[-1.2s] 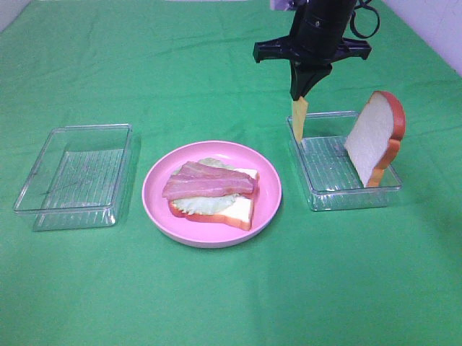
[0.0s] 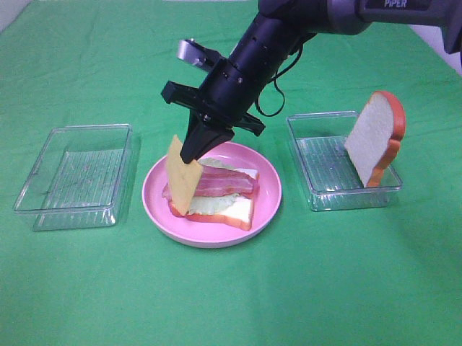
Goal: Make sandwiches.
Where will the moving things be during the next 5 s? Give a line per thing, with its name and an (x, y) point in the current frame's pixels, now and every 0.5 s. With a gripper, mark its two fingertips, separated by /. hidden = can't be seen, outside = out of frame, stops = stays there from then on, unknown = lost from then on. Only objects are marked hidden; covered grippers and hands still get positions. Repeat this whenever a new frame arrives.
yellow cheese slice: (183, 175) (205, 180) (207, 184) stops
white bread slice: (375, 138) (375, 138) (375, 138) (375, 138) (375, 138) (375, 138) (375, 138) (363, 119) (300, 96) (222, 121) (194, 152)
black robot gripper: (186, 162)/(190, 160) (222, 168)/(228, 166) (233, 132)/(262, 127) (298, 60)/(345, 58) (356, 91)/(411, 92) (369, 119)/(412, 119) (373, 127)/(399, 126) (372, 108)/(389, 106) (315, 85)/(332, 86) (238, 112)/(254, 118) (208, 144)/(223, 152)

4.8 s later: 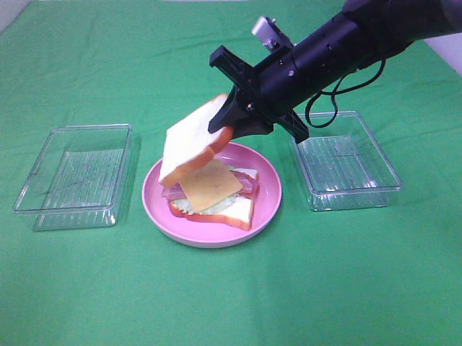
white bread slice: (197, 140) (194, 164) (200, 171) stops
black robot gripper: (211, 131)/(226, 139) (207, 156)/(227, 168) (221, 168)/(255, 182) (243, 175)/(284, 184) outside outside outside outside outside outside outside

